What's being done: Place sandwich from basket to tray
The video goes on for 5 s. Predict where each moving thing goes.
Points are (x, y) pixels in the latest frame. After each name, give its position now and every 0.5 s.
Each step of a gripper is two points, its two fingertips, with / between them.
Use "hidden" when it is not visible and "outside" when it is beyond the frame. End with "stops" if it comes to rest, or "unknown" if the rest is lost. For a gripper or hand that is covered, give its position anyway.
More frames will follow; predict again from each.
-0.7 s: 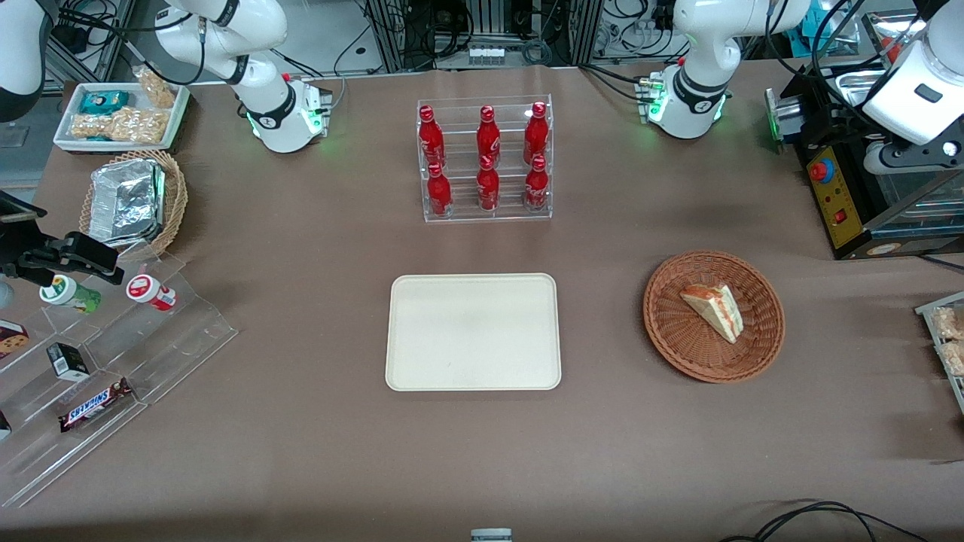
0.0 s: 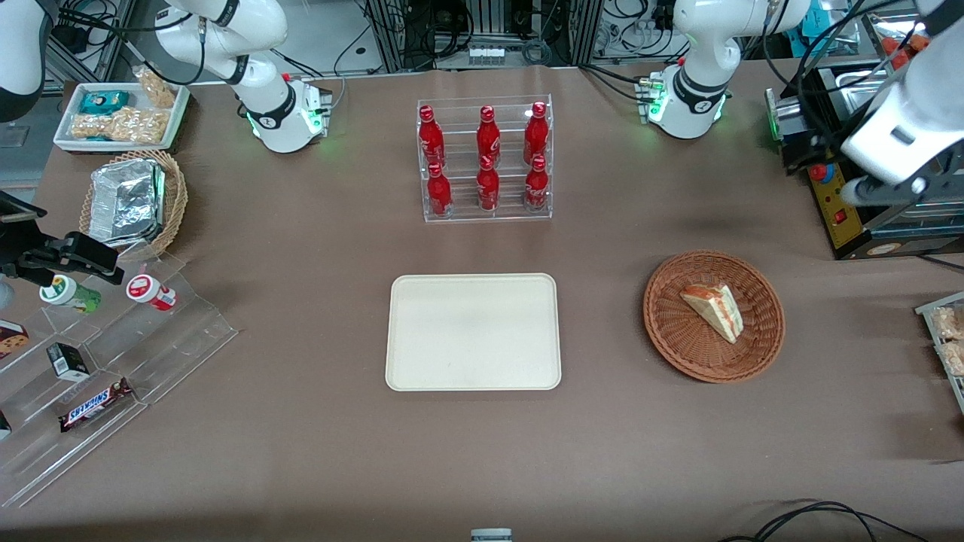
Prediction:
wedge sandwich: (715, 310) (715, 310) (715, 310) (715, 310) (715, 310) (715, 310) (713, 314) (660, 319) (571, 321) (507, 331) (482, 337)
gripper: (791, 171)/(856, 166) (746, 230)/(800, 219) (717, 300)/(758, 278) (717, 311)/(753, 286) (706, 315)/(740, 291) (699, 314)/(728, 293) (712, 316)/(724, 307) (655, 309)/(664, 306) (552, 299)/(559, 298) (500, 317)/(507, 316) (478, 321)/(485, 321)

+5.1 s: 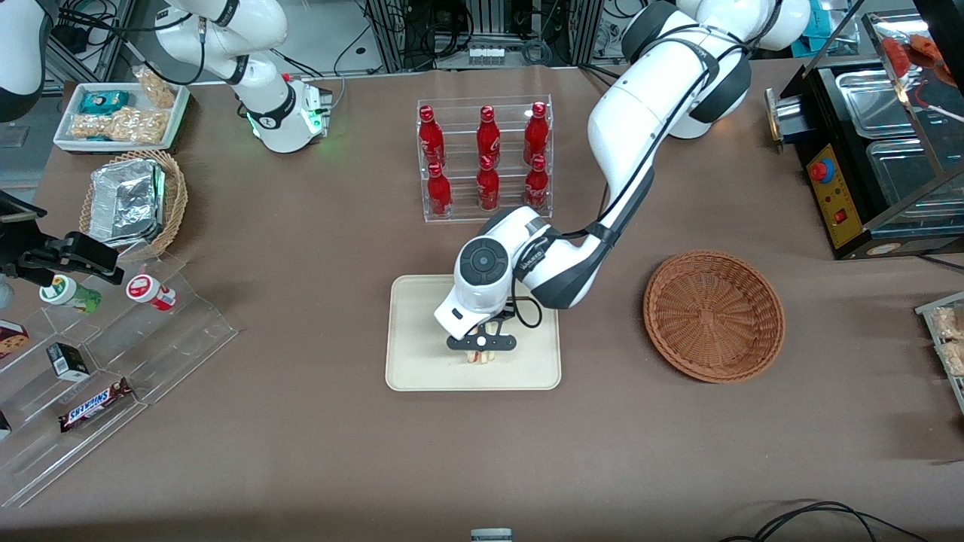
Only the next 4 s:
gripper: (477, 321)/(485, 321) (473, 325)/(482, 326) (450, 330)/(487, 334) (463, 323)/(510, 324) (598, 283)/(656, 275) (731, 230)/(792, 223) (721, 232)/(777, 223) (747, 223)/(804, 211) (776, 205)/(838, 198)

